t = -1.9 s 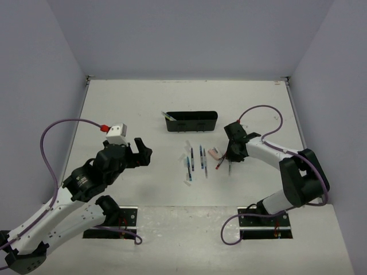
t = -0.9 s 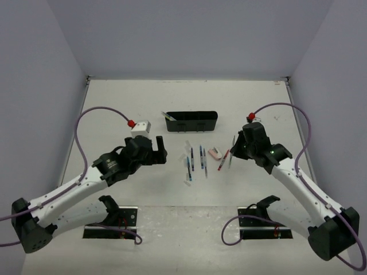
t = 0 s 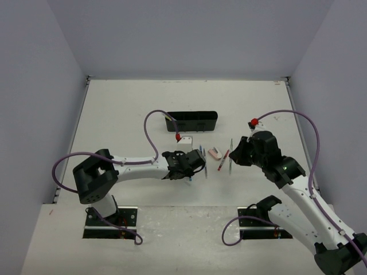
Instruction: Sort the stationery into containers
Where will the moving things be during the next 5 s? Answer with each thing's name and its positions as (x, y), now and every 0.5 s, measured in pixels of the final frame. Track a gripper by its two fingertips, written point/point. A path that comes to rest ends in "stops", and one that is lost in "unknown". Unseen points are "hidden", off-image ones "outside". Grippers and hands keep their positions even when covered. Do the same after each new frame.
green-tipped pen: (231, 156) (231, 158) (231, 158) (230, 158) (225, 161) (209, 168) (196, 173) (196, 168) stops
robot's left gripper: (184, 169)/(189, 169) (185, 170)/(189, 170) (185, 172)/(188, 172) (185, 173)/(188, 173) (187, 173)/(187, 173) (190, 142)/(190, 142) (189, 138)/(189, 138) stops
robot's right gripper: (231, 155)/(232, 155) (231, 156)/(232, 156) (231, 157)/(231, 157) (230, 157)/(231, 157) (226, 159)/(227, 159) (212, 166)/(212, 166) (195, 172)/(195, 172) (195, 166)/(195, 166) stops

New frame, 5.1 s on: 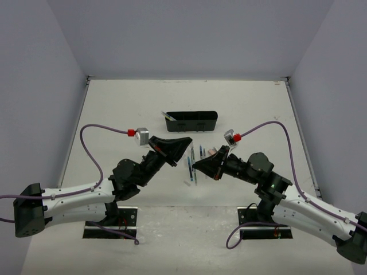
green-tipped pen: (194, 166) (194, 166) (195, 166) (194, 164) (193, 160) (192, 154) (192, 151) (193, 152) stops
robot's left gripper: (190, 138)/(190, 138) (190, 137)/(190, 137) (191, 138)/(191, 138) (191, 137)/(191, 137) (188, 136)/(188, 136) (189, 136)/(189, 136) (192, 138)/(192, 138) (194, 140)/(194, 140) (190, 130)/(196, 136) (198, 133)/(200, 135) (200, 134)/(200, 134)
robot's right gripper: (193, 164)/(194, 164) (193, 165)/(194, 164) (194, 165)/(194, 164) (194, 163)/(194, 162) (192, 157)/(192, 156) (192, 156)/(192, 155) (191, 150)/(192, 149) (185, 152)/(186, 151) (186, 154)/(186, 153) (186, 156)/(186, 155) (187, 152)/(188, 151)

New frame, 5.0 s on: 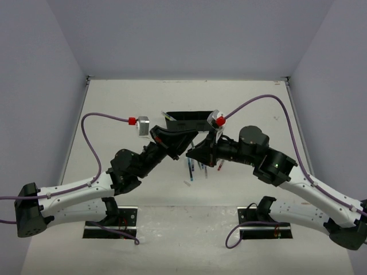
green-tipped pen: (196, 151) (194, 149) (174, 113) (174, 104) (170, 115) (170, 118) stops
clear pen cap: hidden hidden hidden (170, 95) (165, 108) (164, 113) stops
robot's left gripper: (199, 134)/(199, 134) (194, 132)/(194, 132) (166, 89)/(166, 89) (168, 86)/(169, 85) (164, 99)/(168, 98) (149, 83)/(168, 77) (129, 137)/(148, 135) (127, 146)/(147, 145) (127, 146)/(147, 146) (127, 147)/(146, 147) (130, 148)/(150, 147)
robot's right gripper: (187, 151)/(187, 150) (189, 153)/(191, 149) (205, 150)/(222, 138) (210, 156)/(225, 145) (208, 158)/(223, 147) (199, 157)/(216, 152) (208, 160)/(214, 160) (207, 160)/(211, 160) (206, 163)/(209, 163) (206, 164)/(208, 164) (209, 163)/(209, 163)

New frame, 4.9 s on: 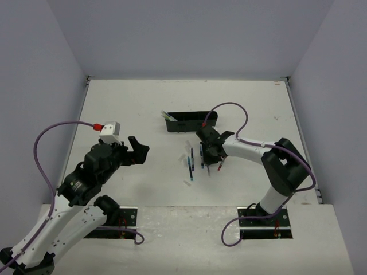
purple-tipped pen: (207, 163) (212, 148) (218, 152) (221, 153) (221, 153) (217, 156) (205, 162) (193, 168) (193, 167) stops
clear pen cap: (187, 183) (187, 183) hidden hidden hidden hidden hidden (189, 139) (192, 141) (195, 142) (195, 143)
robot's left gripper: (128, 147)/(148, 147) (143, 153)/(162, 152) (173, 185)/(188, 180) (179, 180)/(186, 177) (182, 182)/(186, 179) (186, 182)/(186, 181) (179, 145)/(179, 145) (188, 135)/(188, 135) (192, 138)/(192, 138) (194, 140)/(194, 141) (195, 140)/(195, 141)
robot's right gripper: (208, 164)/(208, 164) (212, 150)/(212, 150) (218, 154)/(219, 154) (221, 155)/(222, 155) (221, 155)/(222, 155) (222, 156)/(222, 156) (199, 177)/(200, 177) (193, 172)/(193, 172) (193, 170)/(193, 170) stops

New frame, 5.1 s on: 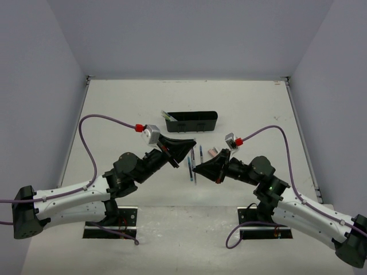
purple-tipped pen: (194, 166) (195, 163) (196, 161) (194, 157) (192, 151) (192, 148) (194, 146) (194, 147) (194, 149) stops
clear pen cap: (195, 143) (195, 142) (194, 142) (192, 139) (189, 135) (190, 132) (194, 131) (195, 132) (194, 134) stops
robot's left gripper: (194, 140)/(195, 140) (194, 140)/(195, 140) (194, 141)/(194, 141) (192, 138)/(193, 138) (188, 134)/(188, 134) (191, 139)/(193, 140) (196, 143)/(196, 143) (196, 144)/(197, 145) (190, 130)/(198, 140) (196, 131)/(200, 135) (199, 136)/(199, 136)
robot's right gripper: (194, 169)/(194, 168) (195, 168)/(195, 168) (196, 166)/(196, 165) (193, 160)/(193, 160) (193, 154)/(193, 154) (193, 150)/(194, 150) (193, 150)/(193, 150) (188, 152)/(188, 151) (189, 154)/(189, 153) (188, 157)/(189, 156) (189, 157)/(190, 157)

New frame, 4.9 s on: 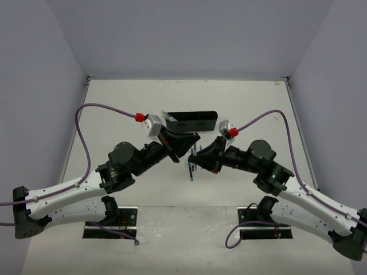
purple-tipped pen: (195, 151) (196, 150) (189, 136) (182, 122) (176, 109) (171, 117) stops
blue pen: (201, 157) (201, 157) (201, 157) (201, 157) (201, 157) (201, 157) (201, 157) (202, 157) (203, 158) (206, 158) (209, 157)
clear pen cap: (194, 136) (191, 135) (185, 123) (178, 110) (173, 99) hidden (165, 115) stops
robot's left gripper: (199, 135)/(199, 135) (198, 134)/(199, 135) (194, 132)/(195, 133) (164, 96)/(165, 96) (170, 89)/(170, 89) (166, 102)/(167, 102) (154, 97)/(171, 93) (139, 120)/(158, 117) (134, 144)/(154, 143) (143, 148)/(163, 149) (174, 152)/(180, 155)
robot's right gripper: (189, 158)/(189, 157) (192, 154)/(192, 153) (188, 147)/(192, 141) (203, 150)/(219, 140) (212, 155)/(227, 145) (214, 157)/(229, 147) (202, 156)/(220, 152) (203, 151)/(209, 150) (202, 158)/(206, 158) (204, 158)/(205, 158) (212, 149)/(212, 149)

